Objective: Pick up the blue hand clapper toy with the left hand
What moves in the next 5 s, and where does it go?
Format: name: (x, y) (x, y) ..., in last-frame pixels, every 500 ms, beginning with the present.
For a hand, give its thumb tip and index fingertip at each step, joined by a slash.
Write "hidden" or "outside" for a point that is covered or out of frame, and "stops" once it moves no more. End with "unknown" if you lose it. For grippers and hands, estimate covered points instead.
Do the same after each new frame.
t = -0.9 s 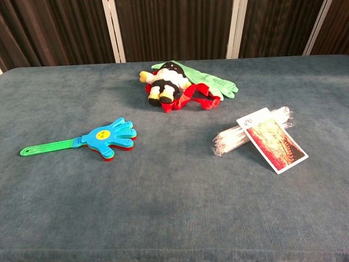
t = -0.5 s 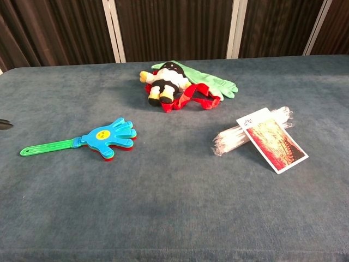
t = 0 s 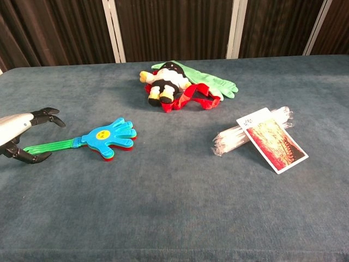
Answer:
blue hand clapper toy with green handle: (94, 140) (94, 140) (94, 140) (93, 138) (94, 136) (96, 131) (95, 117) (96, 95) (47, 3) (94, 103) (74, 34)
left robot hand: (52, 153)/(65, 126) (68, 148)/(76, 130) (72, 149)/(79, 136) (73, 148)/(76, 138) (72, 143)/(76, 134) (73, 137)/(77, 127) (71, 125)/(76, 115) (72, 108)/(77, 97) (42, 30)/(36, 18) (70, 111)/(76, 98) (61, 62)/(59, 49)

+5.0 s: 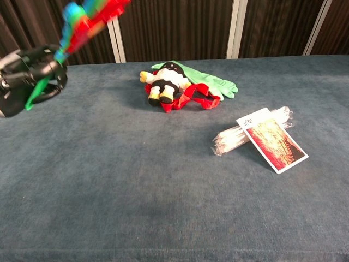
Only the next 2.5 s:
blue hand clapper toy with green handle: (74, 34) (87, 79) (96, 112) (98, 134) (97, 140) (97, 140)
left robot hand: (61, 62)/(59, 49) (64, 92)/(70, 81) (69, 116)/(78, 106) (71, 135)/(85, 109) (59, 136)/(81, 99) outside

